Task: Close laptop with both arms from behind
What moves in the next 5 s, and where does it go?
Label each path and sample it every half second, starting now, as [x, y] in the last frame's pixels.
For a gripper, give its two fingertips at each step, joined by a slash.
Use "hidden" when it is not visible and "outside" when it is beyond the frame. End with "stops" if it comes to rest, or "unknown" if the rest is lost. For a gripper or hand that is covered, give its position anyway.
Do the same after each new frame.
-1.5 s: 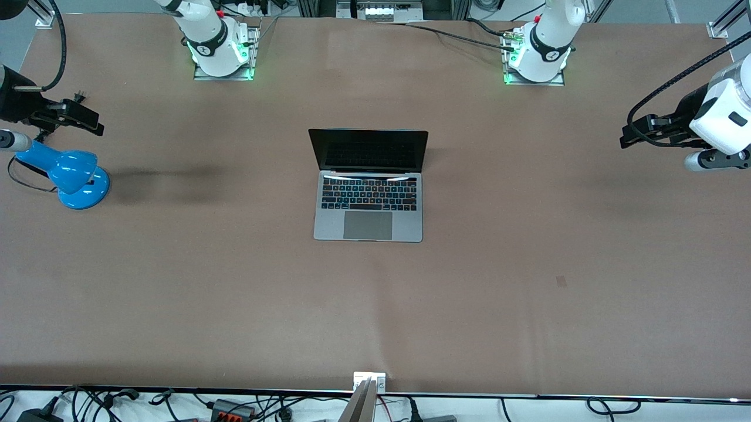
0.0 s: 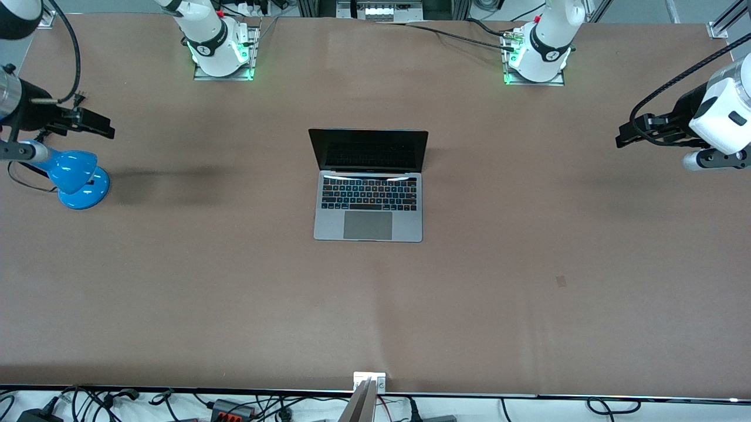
robot's left gripper: [618, 143]/[661, 140] [626, 134]/[638, 134] [627, 134]/[628, 134] [611, 130]/[611, 130] [528, 141]/[529, 141] [470, 124]/[470, 124] [441, 114]/[442, 114] [432, 109]/[432, 109] [419, 118]/[420, 118] [415, 128]/[415, 128] [412, 135]/[412, 135]
robot's right gripper: [68, 132]/[112, 135] [82, 147]/[121, 149] [123, 112]/[136, 111] [170, 101]/[171, 101] [223, 100]/[224, 100] [262, 93]/[262, 93] [278, 95]/[278, 95] [291, 103]/[291, 103] [313, 114]/[313, 114] [328, 132]/[328, 132] [328, 136]/[328, 136]

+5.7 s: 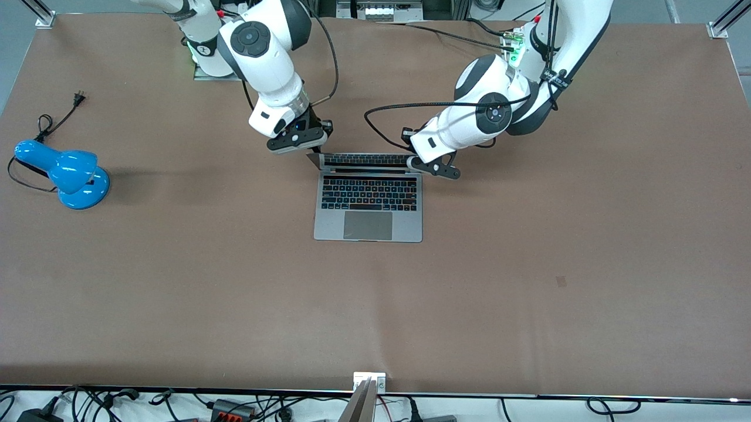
robot's left gripper: [410, 146]/[411, 146] [414, 159]/[415, 159] [416, 168]/[416, 168] [418, 176]/[418, 176] [415, 186]/[415, 186] [410, 189]/[410, 189] [409, 189]/[409, 189] [409, 190]/[409, 190] [416, 193]/[416, 193] [468, 177]/[468, 177] [523, 156]/[523, 156]
robot's right gripper: [317, 152]/[318, 152] [325, 168]/[326, 168] [324, 186]/[324, 186] [323, 207]/[323, 207] [323, 225]/[323, 225] [327, 233]/[327, 233] [329, 235]/[329, 235] [327, 232]/[327, 232] [300, 220]/[300, 220] [261, 200]/[281, 197] [206, 189]/[247, 183]

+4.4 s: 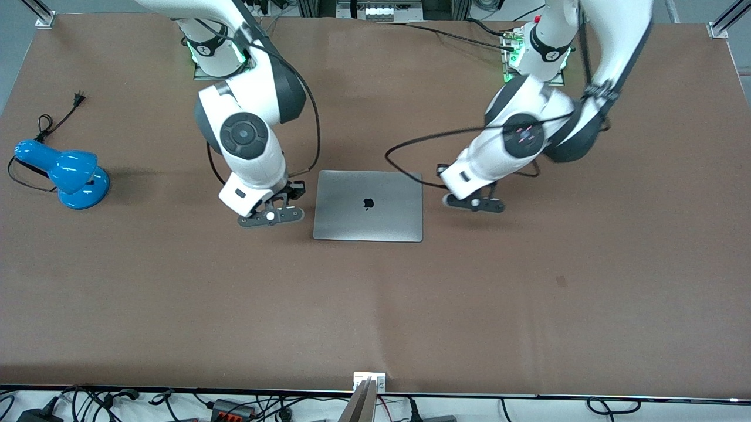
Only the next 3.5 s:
robot's left gripper: [451, 181]/[451, 181] [506, 160]/[507, 160] [544, 148]/[544, 148] [562, 133]/[562, 133] [568, 126]/[579, 126] [567, 125]/[608, 124] [589, 129]/[635, 127] [602, 131]/[648, 132]
robot's right gripper: [272, 204]/[285, 202] [223, 189]/[263, 185] [146, 178]/[188, 173] [72, 152]/[121, 147] [64, 133]/[111, 127] [49, 138]/[94, 136] stops

